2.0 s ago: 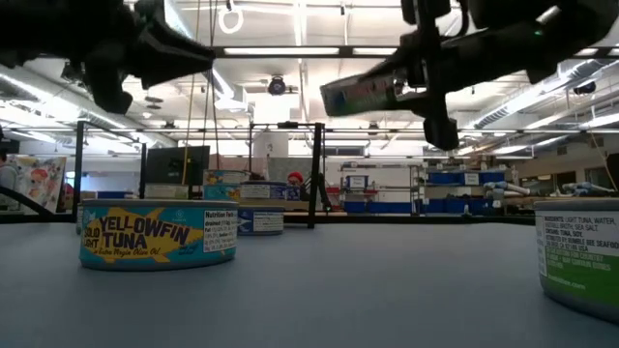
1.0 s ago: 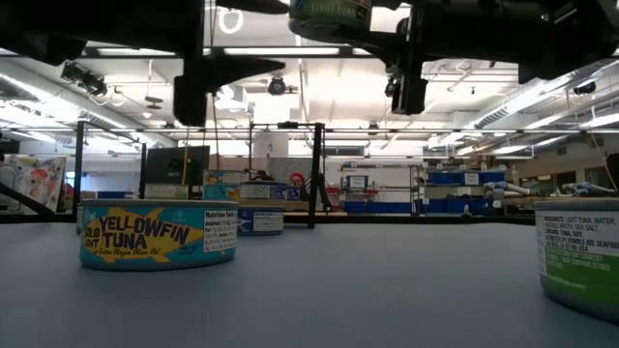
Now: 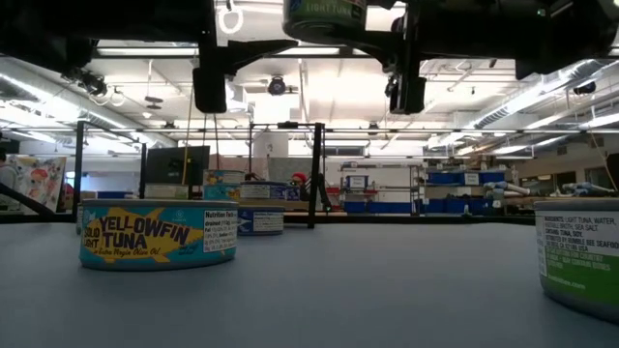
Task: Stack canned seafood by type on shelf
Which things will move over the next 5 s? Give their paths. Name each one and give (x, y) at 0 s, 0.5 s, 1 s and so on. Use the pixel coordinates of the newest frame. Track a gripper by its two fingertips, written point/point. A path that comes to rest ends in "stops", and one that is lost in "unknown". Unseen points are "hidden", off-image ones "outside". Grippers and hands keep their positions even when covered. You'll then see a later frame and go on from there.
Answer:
green light tuna can: (324, 16) (322, 15) (302, 13) (283, 11) (263, 9) (234, 54) (205, 99) (184, 136) (175, 162) (167, 178) (162, 184)
robot's left gripper: outside/(298, 41) outside/(300, 40) (299, 5)/(299, 39) (283, 3)/(283, 34) outside/(246, 8) (207, 38)/(212, 57) (192, 91)/(197, 106) (174, 129)/(177, 144) (166, 152)/(167, 167) (165, 164)/(165, 177) (157, 173)/(156, 185)
robot's right gripper: (329, 0)/(327, 29) outside/(325, 28) (326, 4)/(325, 34) outside/(326, 32) outside outside/(338, 6) outside/(336, 19) outside/(337, 17) outside/(336, 18) outside/(337, 15) outside/(337, 14)

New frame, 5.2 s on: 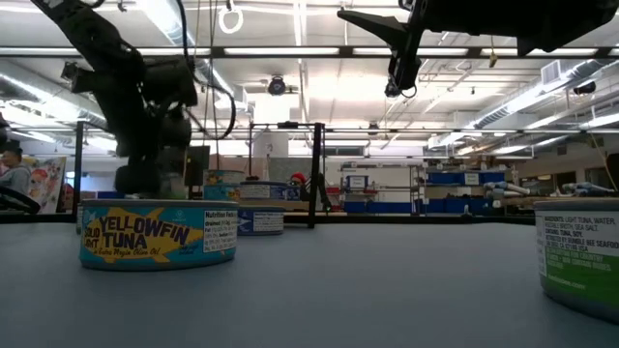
green light tuna can: (161, 188) (163, 192) (163, 192) (163, 192) (163, 192) (163, 192) (163, 192) (152, 192) (137, 191) stops
robot's left gripper: (158, 180)/(157, 193) (162, 183)/(159, 198) (164, 166)/(164, 183) (176, 152)/(177, 159) (169, 171)/(169, 171) (136, 178)/(136, 178) (157, 172)/(157, 172) (144, 186)/(144, 186) (134, 180)/(134, 180) (146, 181)/(146, 181) (162, 171)/(162, 171)
robot's right gripper: outside/(337, 14) outside/(337, 11) outside/(338, 9) outside/(339, 3) (339, 22)/(339, 25) (338, 20)/(338, 22) (338, 17)/(338, 18) (338, 13)/(338, 14) (338, 8)/(338, 10) stops

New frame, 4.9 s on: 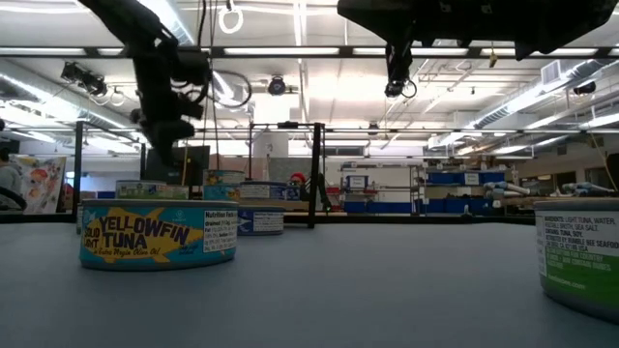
robot's left gripper: (166, 165)/(166, 165) (163, 185)/(163, 185) (155, 186)/(155, 186) (170, 164)/(170, 164) (202, 128)/(202, 128) (221, 124)/(221, 124) (227, 128)/(227, 128) (237, 115)/(237, 115) (229, 129)/(229, 129) (235, 140)/(235, 140) (245, 123)/(245, 123)
robot's right gripper: (338, 6)/(338, 8) (338, 5)/(338, 6) (338, 5)/(338, 6) (337, 7)/(337, 10) (336, 16)/(336, 18) (336, 19)/(336, 21) (336, 23)/(336, 24) (341, 47)/(340, 49) (341, 47)/(340, 49) (341, 46)/(341, 47) (344, 57)/(344, 58)

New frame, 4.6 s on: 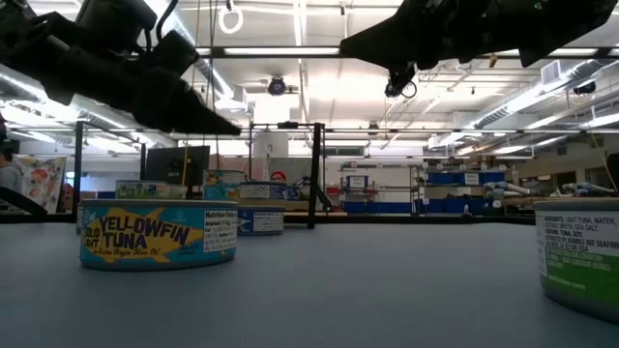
robot's left gripper: (240, 133)/(240, 133) (243, 127)/(243, 127) (240, 128)/(240, 128) (240, 128)/(240, 128) (239, 132)/(239, 132) (240, 128)/(240, 128) (240, 128)/(240, 128) (241, 125)/(241, 125) (242, 115)/(241, 115) (230, 139)/(230, 139) (227, 162)/(227, 162)
robot's right gripper: (341, 47)/(341, 47) (347, 67)/(346, 67) (351, 85)/(351, 86) (352, 86)/(352, 88) (352, 87)/(352, 88) (391, 126)/(391, 127) (475, 181)/(475, 182) (566, 196)/(566, 192) (553, 195)/(554, 190) (510, 193)/(509, 192) (503, 192)/(503, 192)

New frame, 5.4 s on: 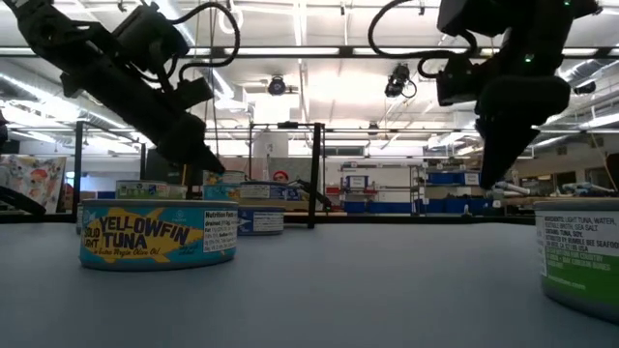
dark blue tuna can: hidden hidden hidden hidden hidden hidden hidden hidden hidden (586, 228) (561, 227)
robot's left gripper: (225, 172)/(225, 172) (239, 151)/(239, 151) (238, 156)/(238, 156) (252, 172)/(252, 172) (263, 169)/(263, 170) (258, 175)/(258, 175) (270, 153)/(270, 153) (261, 146)/(261, 146) (260, 148)/(260, 148) (260, 148)/(260, 148) (253, 160)/(253, 160)
robot's right gripper: (487, 189)/(487, 189) (459, 181)/(459, 181) (455, 181)/(455, 180) (451, 180)/(451, 180) (440, 175)/(440, 175) (414, 160)/(414, 160) (446, 184)/(446, 185) outside outside (557, 174)/(556, 174) outside

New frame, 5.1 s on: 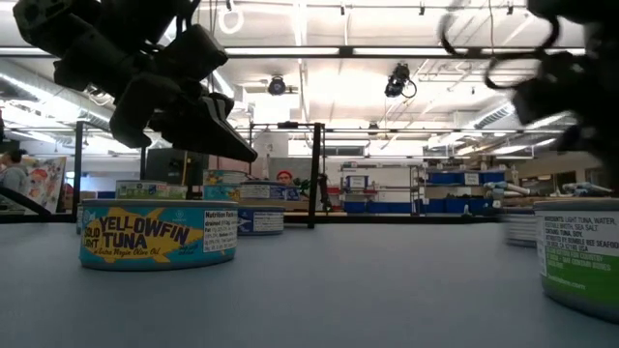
dark blue tuna can: (554, 227) (480, 227) (480, 227) (480, 227) (482, 227) (494, 228) (495, 228) (495, 228) (494, 228) (465, 226) (429, 223)
robot's left gripper: (255, 158)/(255, 158) (256, 154)/(256, 154) (249, 157)/(249, 157) (247, 166)/(247, 166) (242, 175)/(242, 175) (238, 180)/(238, 180) (237, 181)/(237, 181) (236, 182)/(236, 182) (235, 184)/(235, 184) (235, 184)/(235, 184) (230, 191)/(230, 191)
robot's right gripper: outside (463, 175)/(463, 176) (421, 167)/(421, 168) (464, 199)/(455, 195) (448, 209)/(443, 208) (460, 209)/(453, 210) (468, 203)/(460, 205) (462, 201)/(455, 203) (465, 211)/(458, 214) (445, 214)/(445, 214) (436, 207)/(436, 207)

